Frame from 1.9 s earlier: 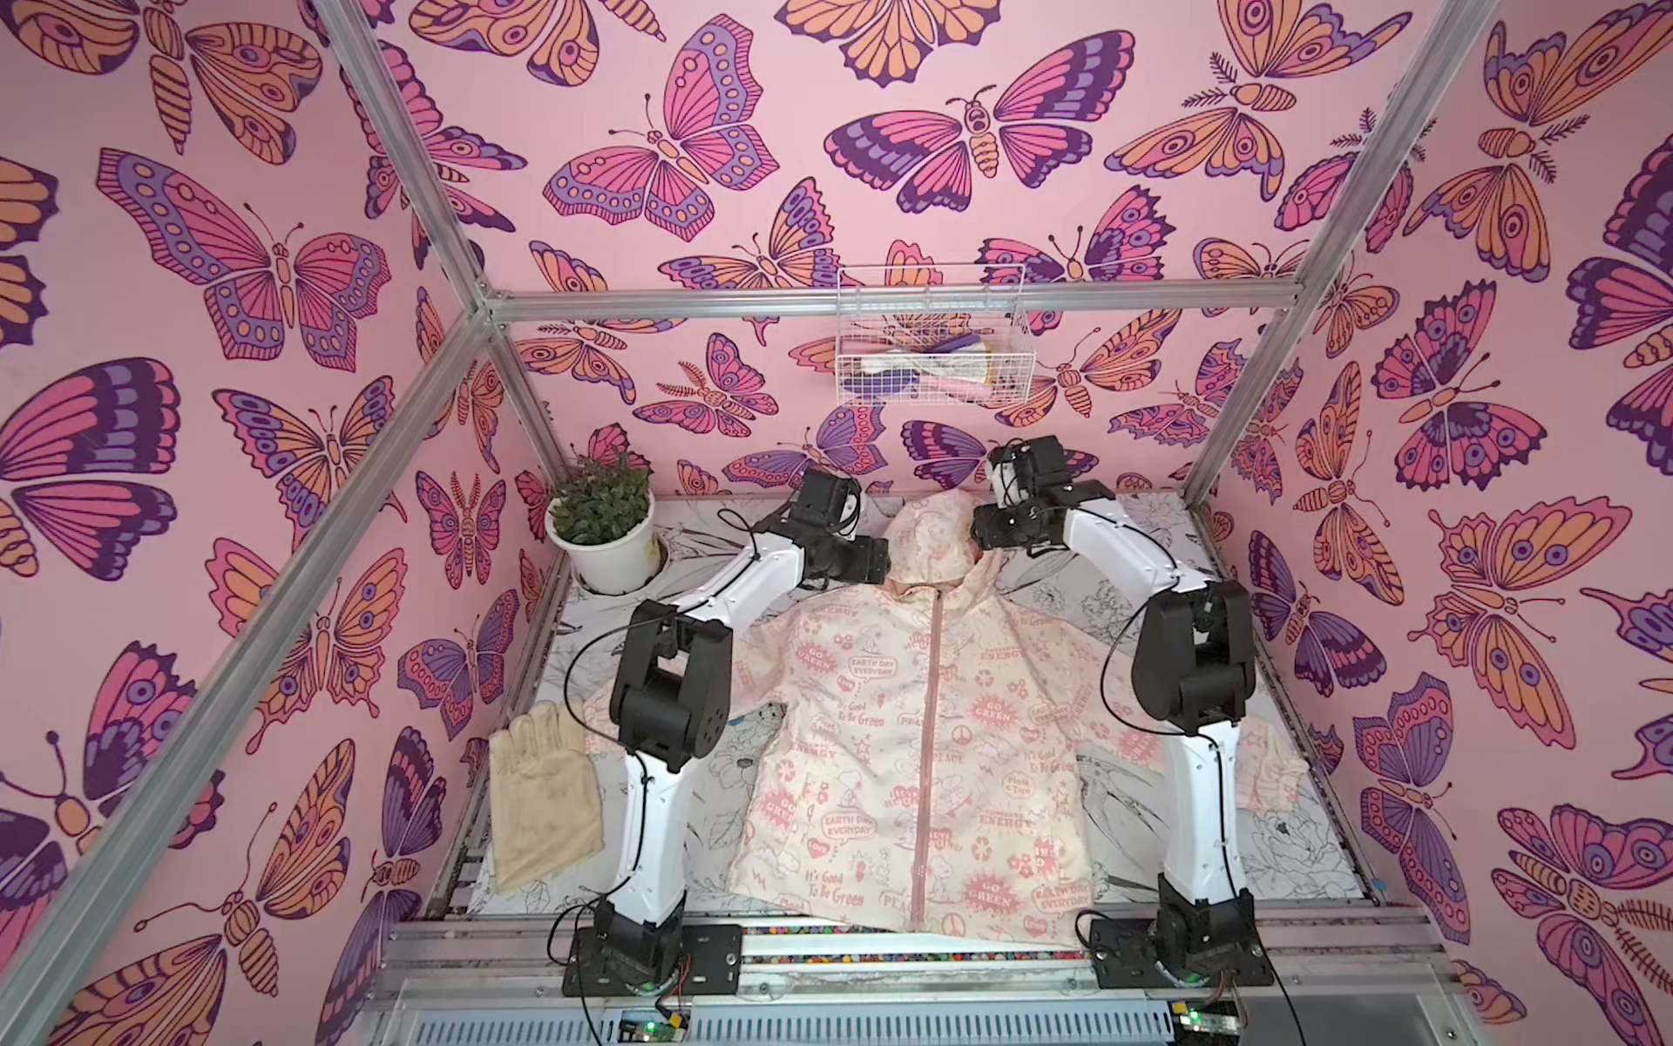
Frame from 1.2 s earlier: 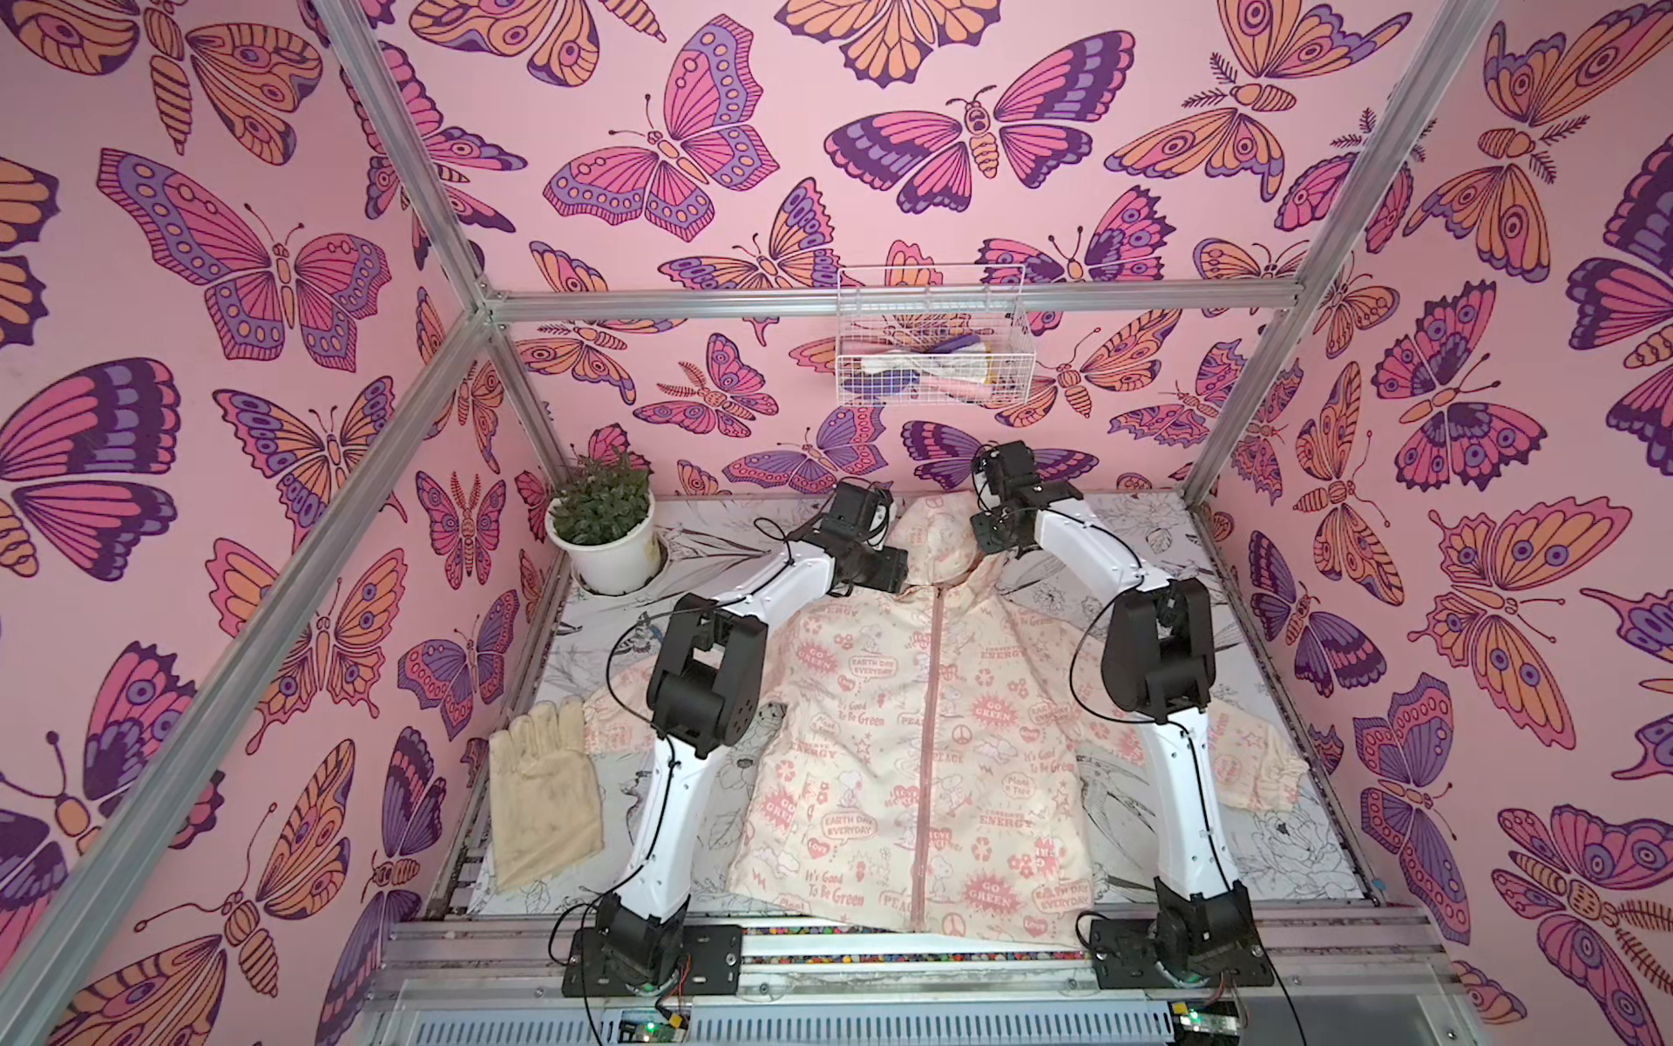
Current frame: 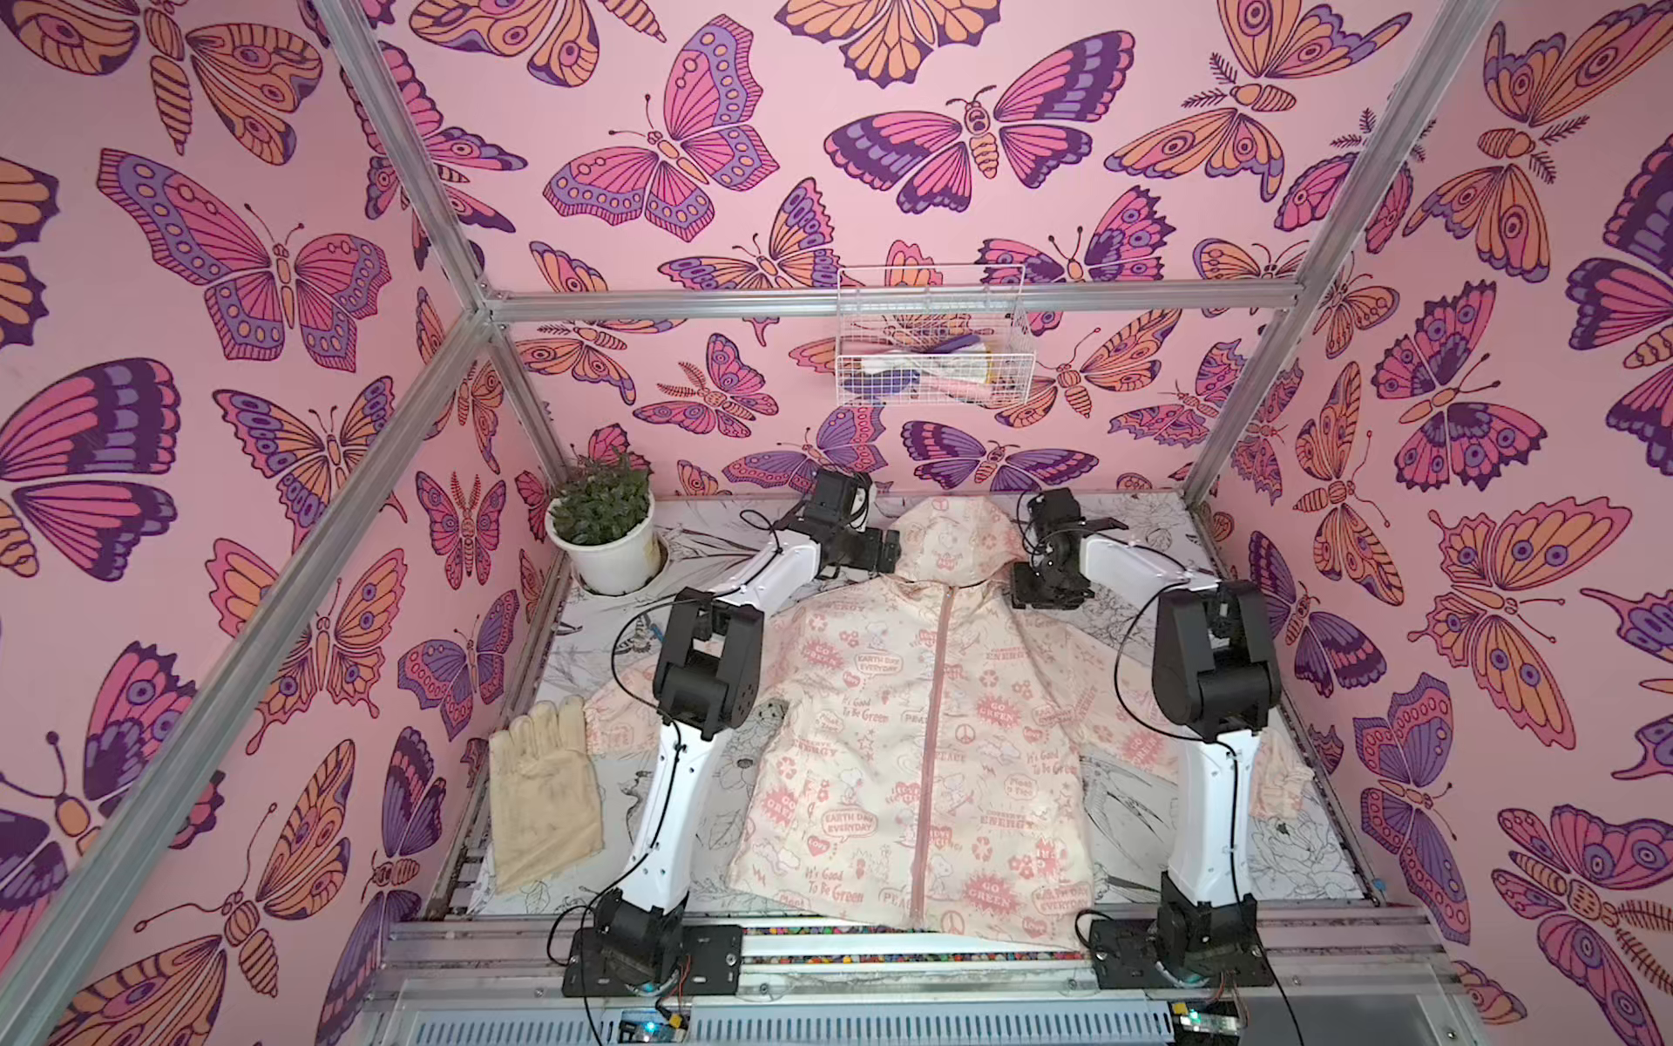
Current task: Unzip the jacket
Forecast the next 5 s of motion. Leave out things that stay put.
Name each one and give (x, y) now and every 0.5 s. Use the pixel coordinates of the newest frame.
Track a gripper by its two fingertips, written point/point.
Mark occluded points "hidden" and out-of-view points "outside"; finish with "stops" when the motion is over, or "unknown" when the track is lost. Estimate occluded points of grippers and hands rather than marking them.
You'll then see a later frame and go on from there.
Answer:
robot's left gripper: (853, 546)/(903, 553) (927, 560)/(943, 584) (908, 538)/(922, 567) (956, 577)/(959, 610) (934, 578)/(944, 608) (936, 569)/(947, 595) (940, 584)/(947, 605) (938, 601)/(939, 602) (917, 624)/(918, 626) (928, 624)/(929, 626) (926, 611)/(927, 613)
robot's right gripper: (1014, 600)/(1046, 601) (1015, 574)/(1038, 574) (1017, 569)/(1043, 564) (995, 602)/(1022, 593) (982, 636)/(1010, 622) (979, 658)/(1004, 643) (1006, 675)/(1028, 661) (1032, 691)/(1048, 682) (1062, 682)/(1070, 681) (976, 609)/(1010, 620) (930, 605)/(962, 621)

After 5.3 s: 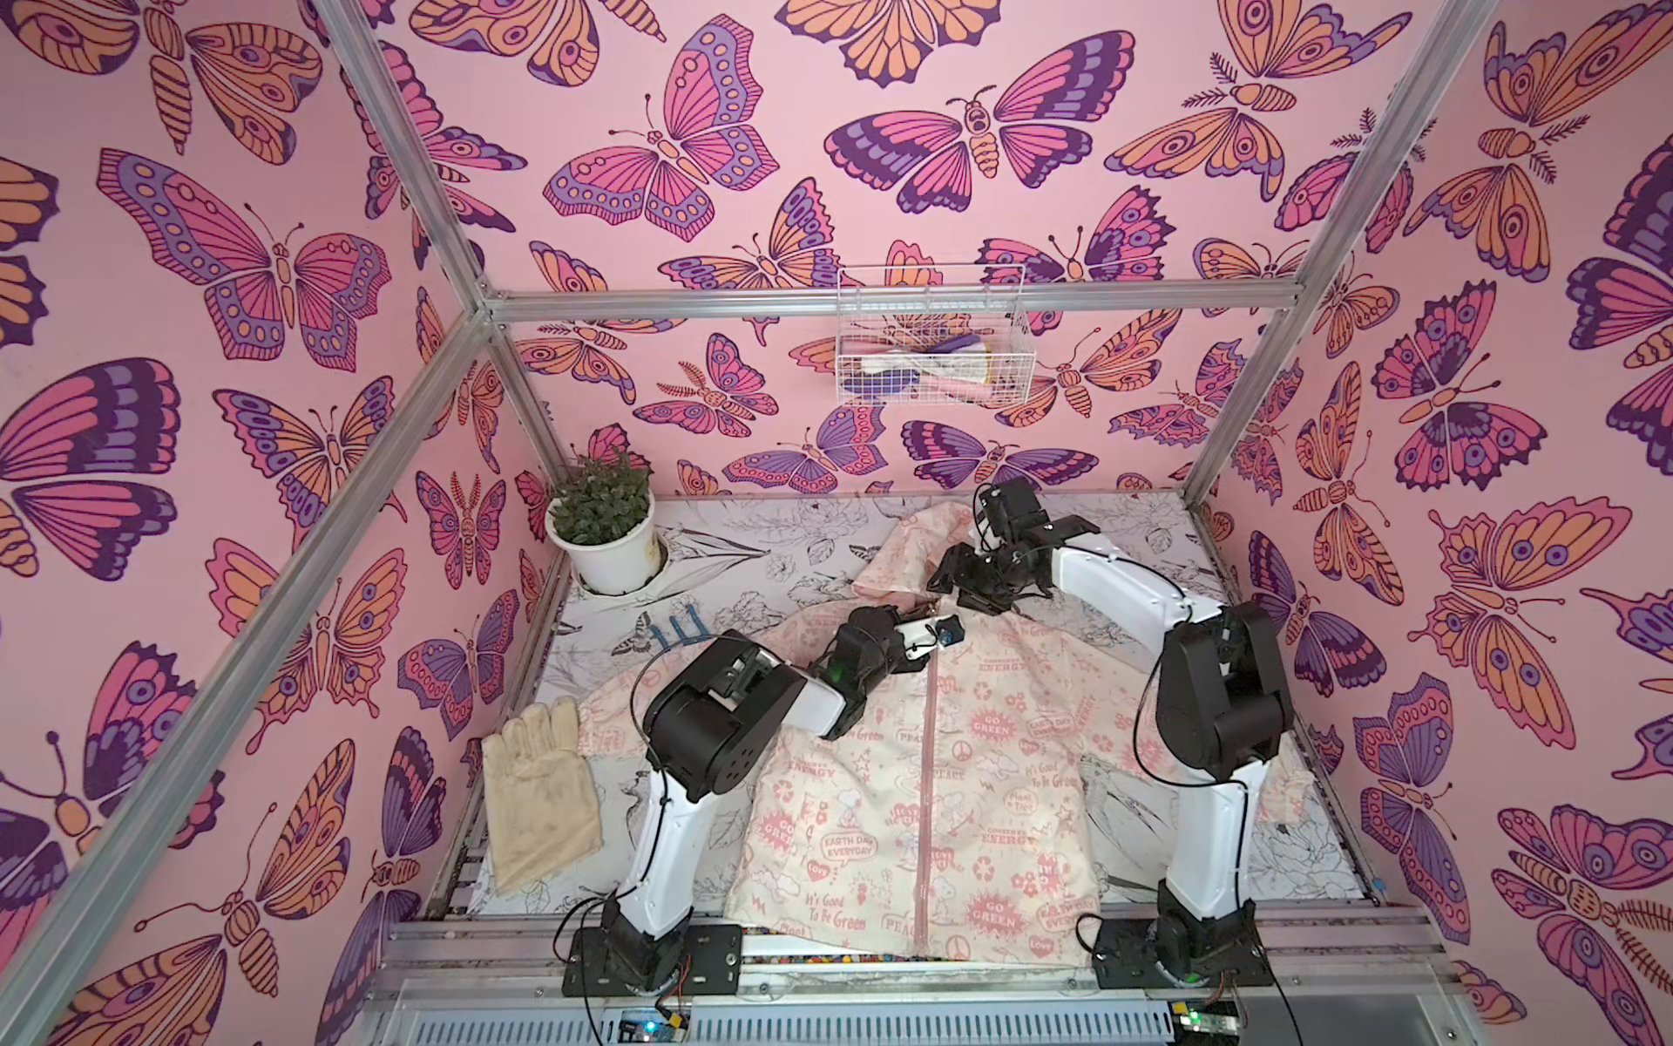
robot's left gripper: (926, 608)/(927, 610) (926, 611)/(926, 613) (904, 589)/(923, 620) (844, 597)/(909, 600) (887, 675)/(926, 630) (921, 623)/(941, 589) (929, 620)/(936, 605) (923, 643)/(924, 641) (927, 668)/(927, 666) stops
robot's right gripper: (928, 586)/(956, 600) (927, 597)/(952, 609) (950, 618)/(951, 619) (959, 614)/(959, 615) (961, 599)/(962, 600) (959, 605)/(959, 606) (957, 612)/(957, 612) (956, 626)/(959, 629) (967, 653)/(970, 655) (932, 635)/(932, 635) (940, 652)/(941, 652)

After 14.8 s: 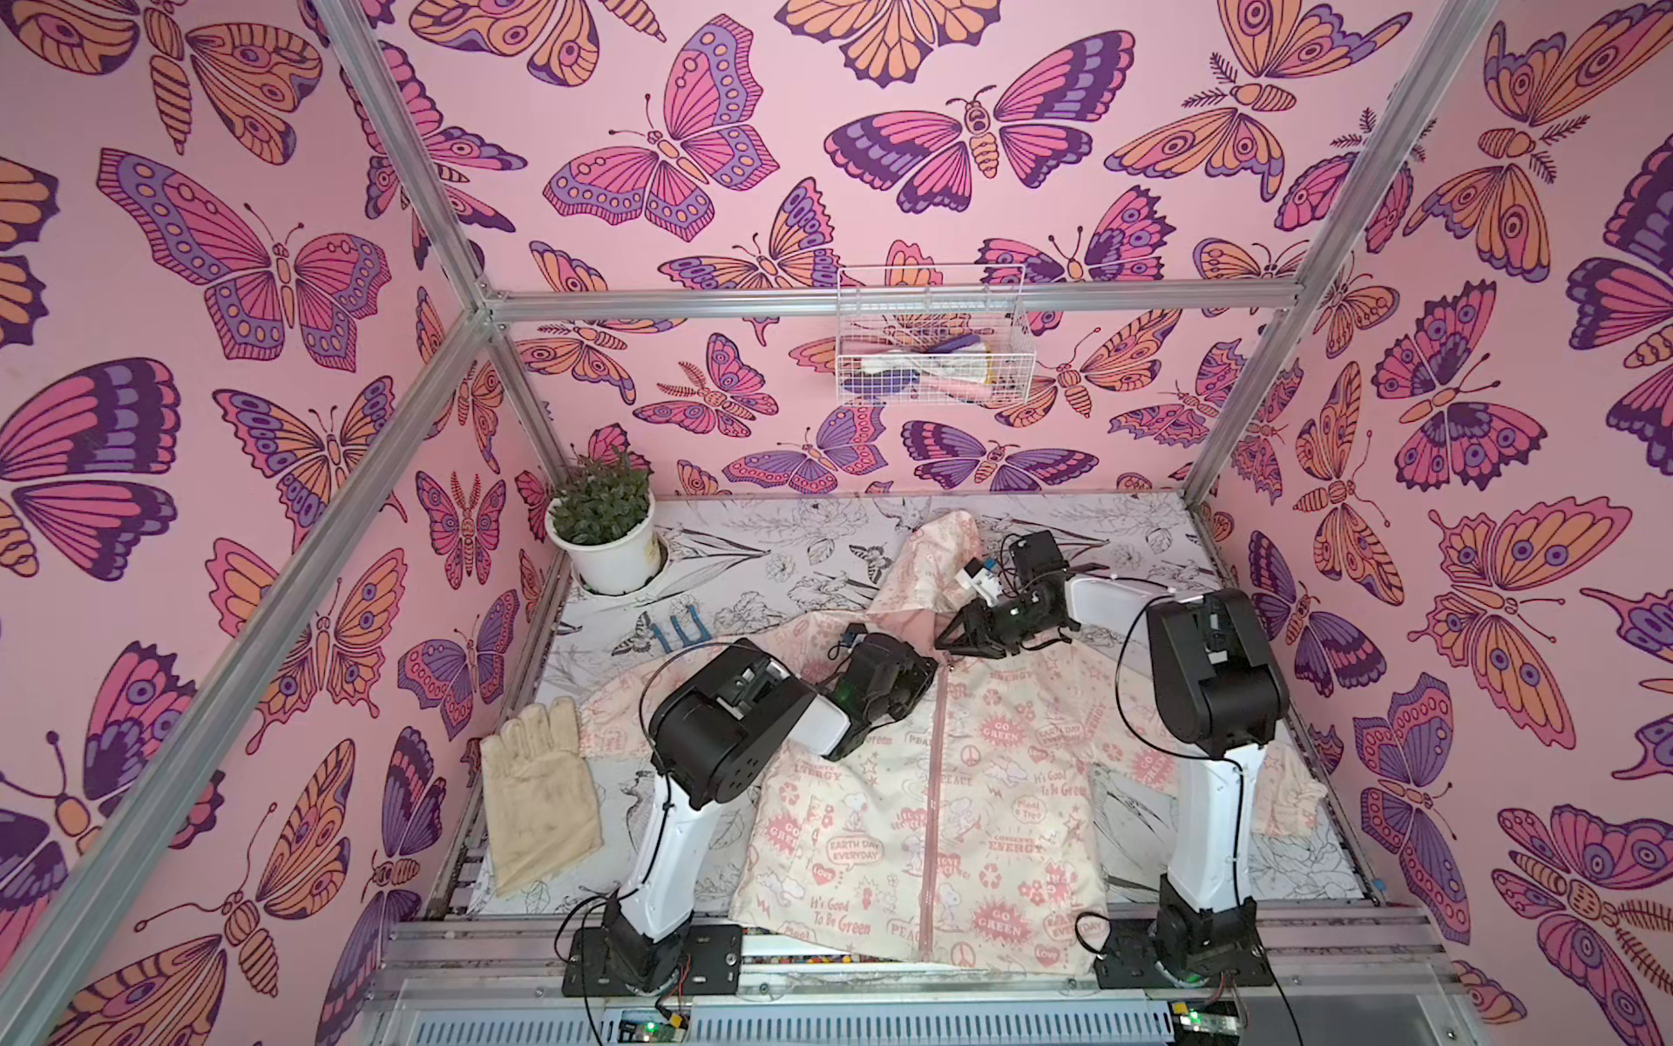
robot's left gripper: (933, 664)/(934, 663) (934, 664)/(934, 663) (934, 665)/(934, 664) (934, 665)/(935, 664) (934, 665)/(935, 664) (912, 670)/(942, 645) (886, 597)/(933, 640) (914, 637)/(934, 678) (928, 601)/(941, 626) (951, 611)/(955, 620) (953, 616)/(954, 617)
robot's right gripper: (935, 645)/(948, 650) (936, 652)/(947, 658) (938, 656)/(946, 661) (942, 661)/(946, 662) (948, 651)/(949, 651) (947, 654)/(947, 655) (946, 615)/(946, 615) (944, 593)/(944, 593) stops

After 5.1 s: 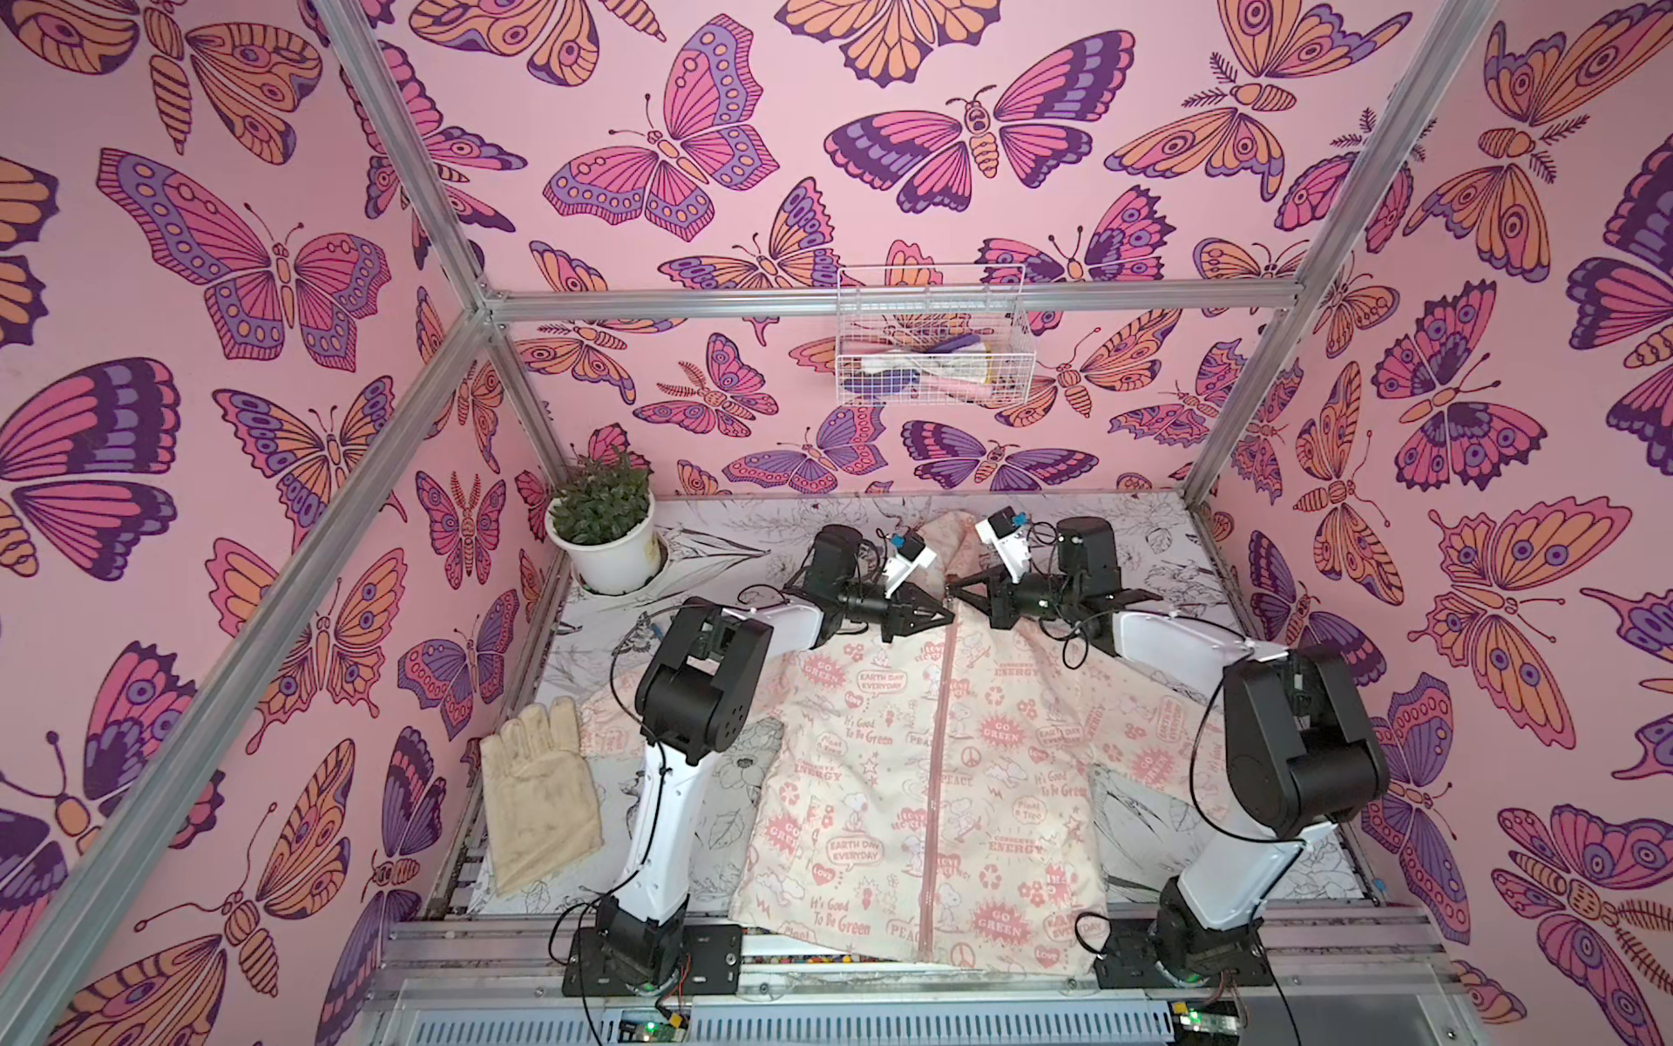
robot's left gripper: (954, 616)/(954, 617) (950, 620)/(950, 621) (950, 622)/(950, 623) (949, 624)/(949, 624) (945, 622)/(945, 622) (928, 591)/(929, 592) stops
robot's right gripper: (950, 590)/(950, 590) (944, 602)/(944, 601) (944, 610)/(944, 610) (939, 615)/(940, 614) (935, 618)/(936, 617) (933, 719)/(933, 718) (931, 680)/(945, 654) (948, 592)/(964, 592) (922, 604)/(930, 611) stops

